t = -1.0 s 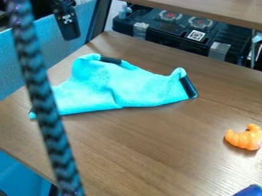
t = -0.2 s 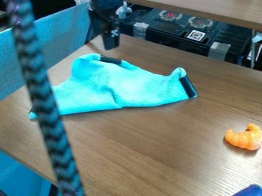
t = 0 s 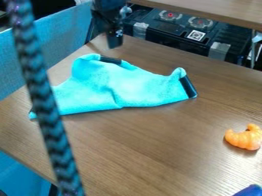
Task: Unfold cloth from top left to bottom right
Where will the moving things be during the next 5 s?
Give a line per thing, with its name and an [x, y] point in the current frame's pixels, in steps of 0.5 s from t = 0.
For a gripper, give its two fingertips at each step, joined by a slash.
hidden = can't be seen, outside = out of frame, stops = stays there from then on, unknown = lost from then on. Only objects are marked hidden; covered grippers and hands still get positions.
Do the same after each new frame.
turquoise cloth with black tape: [113, 87] [113, 87] [113, 87] [113, 87] [113, 87] [113, 87] [113, 85] [112, 83] [112, 86] [114, 92] [116, 94]
black robot gripper: [115, 47]/[101, 33] [122, 50]/[107, 35] [124, 56]/[111, 41] [122, 62]/[108, 46] [120, 64]/[109, 51] [116, 63]/[112, 59] [115, 58]/[112, 56] [114, 53]/[111, 50] [113, 63]/[110, 60] [114, 82]/[110, 78] [112, 104]/[109, 98]

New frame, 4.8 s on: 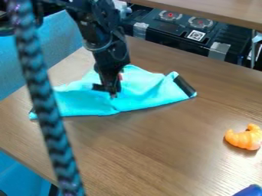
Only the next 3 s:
turquoise cloth with black tape: [115, 92] [117, 95] [123, 108] [115, 121] [113, 126] [112, 131] [112, 135]
black robot gripper: [113, 93]/[110, 89] [110, 119]/[108, 111] [102, 152]/[103, 140] [107, 169]/[107, 158] [120, 173]/[118, 167] [124, 167]/[117, 153] [122, 159]/[112, 138]

